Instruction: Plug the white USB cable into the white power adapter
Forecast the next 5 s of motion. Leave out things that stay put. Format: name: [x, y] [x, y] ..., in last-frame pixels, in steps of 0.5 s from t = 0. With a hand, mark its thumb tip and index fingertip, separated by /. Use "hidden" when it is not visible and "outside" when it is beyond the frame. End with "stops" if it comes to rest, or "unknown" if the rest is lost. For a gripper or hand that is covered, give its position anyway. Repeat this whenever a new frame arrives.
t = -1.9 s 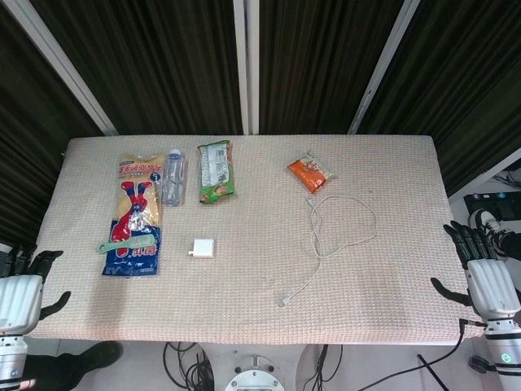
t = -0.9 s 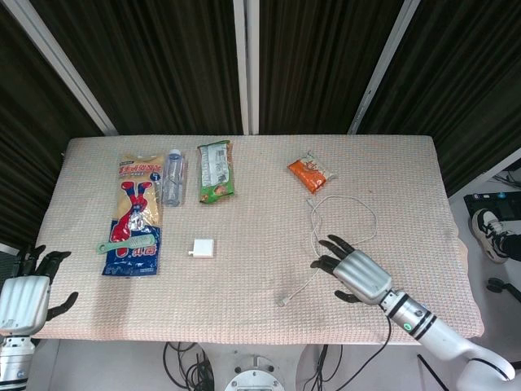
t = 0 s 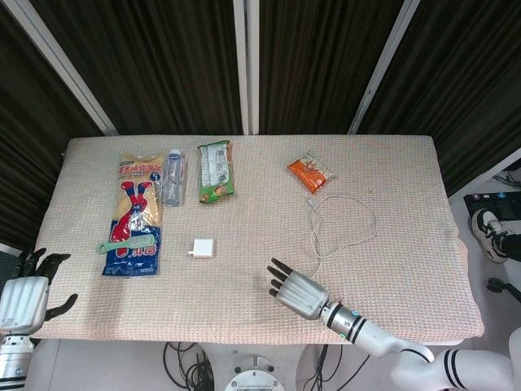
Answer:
white USB cable: [330, 241] [330, 241] [330, 241] [330, 241] [330, 238] [335, 230] [344, 219] [351, 212] stops
left robot hand: [77, 295]/[70, 256] [78, 295]/[71, 256] [77, 296]/[71, 257] [78, 296]/[72, 257] [79, 295]/[73, 256] [91, 286]/[91, 247] [129, 271]/[141, 234] [180, 262]/[196, 229] [194, 260]/[207, 233] [199, 260]/[210, 236] [201, 258]/[210, 236]
right robot hand: [282, 303]/[270, 292] [282, 304]/[272, 292] [282, 304]/[272, 292] [283, 302]/[272, 291] [284, 297]/[274, 285] [296, 281]/[287, 270] [321, 256]/[314, 247] [343, 238]/[338, 230] [352, 237]/[346, 229] [356, 238]/[351, 230] [357, 239]/[351, 231]

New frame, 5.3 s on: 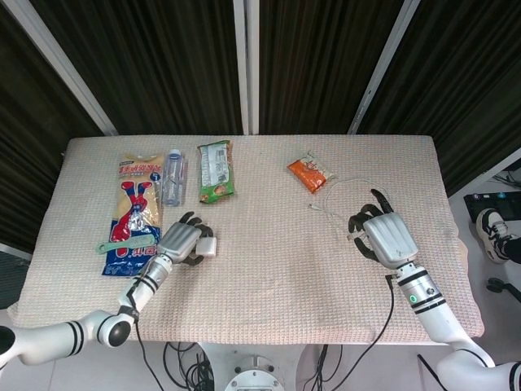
white USB cable: [354, 212] [353, 211] [344, 212] [335, 209] [331, 208] [329, 208] stops
white power adapter: [205, 247] [202, 239] [196, 224] [205, 214] [214, 212] [220, 210] [223, 208] [224, 208] stops
left robot hand: [202, 257]/[211, 235] [199, 251]/[206, 228] [195, 237]/[201, 213] [204, 226]/[208, 201] [212, 224]/[217, 198] [218, 222]/[223, 196] [221, 221]/[226, 195] [223, 221]/[227, 195] [222, 220]/[227, 194] [221, 219]/[229, 193] [224, 219]/[232, 194]
right robot hand: [357, 239]/[351, 231] [336, 237]/[331, 230] [285, 233]/[278, 226] [257, 219]/[252, 213] [250, 212]/[246, 205] [246, 211]/[242, 203] [244, 210]/[240, 203] [242, 209]/[239, 203] stops

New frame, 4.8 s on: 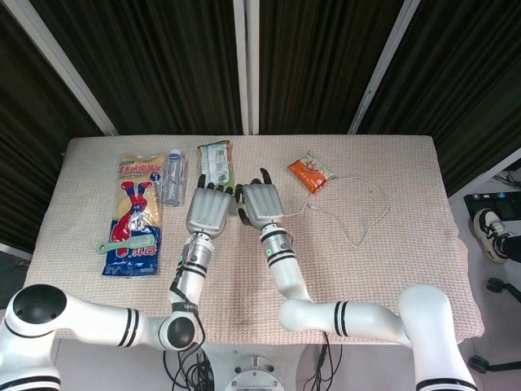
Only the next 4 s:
white power adapter: [226, 206] [227, 206] [226, 206] [225, 205] [225, 204] [225, 204] [222, 210] [212, 224] [211, 229]
left robot hand: [224, 219]/[231, 194] [225, 219]/[232, 194] [226, 219]/[232, 193] [226, 218]/[231, 192] [225, 218]/[230, 191] [225, 218]/[230, 191] [222, 222]/[226, 196] [206, 235]/[210, 207] [147, 227]/[144, 190]
right robot hand: [240, 209]/[238, 202] [240, 209]/[238, 201] [242, 210]/[239, 201] [244, 208]/[242, 199] [244, 208]/[242, 200] [244, 209]/[241, 200] [257, 217]/[254, 177] [306, 220]/[304, 167] [362, 223]/[365, 174]

